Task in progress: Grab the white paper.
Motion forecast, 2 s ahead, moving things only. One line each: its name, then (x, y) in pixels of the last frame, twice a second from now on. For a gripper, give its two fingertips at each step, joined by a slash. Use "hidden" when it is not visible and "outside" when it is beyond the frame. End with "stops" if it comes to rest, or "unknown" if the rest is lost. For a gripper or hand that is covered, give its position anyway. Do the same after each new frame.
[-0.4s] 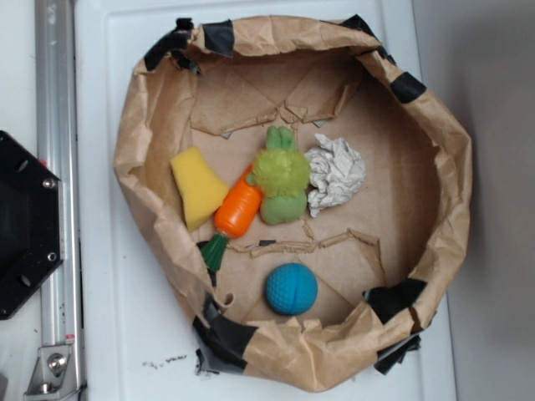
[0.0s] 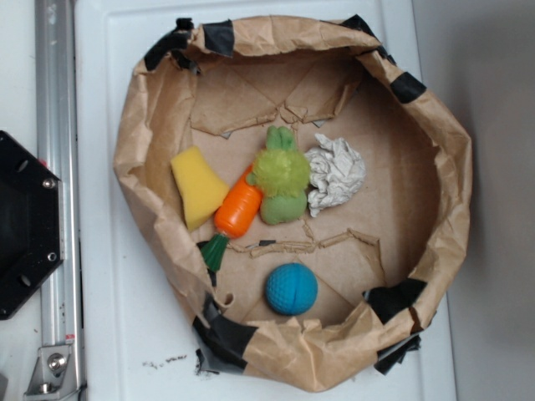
crumpled white paper: (334, 173) (334, 173) (334, 173) (317, 170) (300, 167)
green plush toy: (281, 176) (281, 176) (281, 176) (299, 188) (317, 200)
black robot gripper: outside (249, 200)/(234, 134) (353, 217)/(344, 134) (336, 207)/(328, 137) (319, 198)/(312, 141)

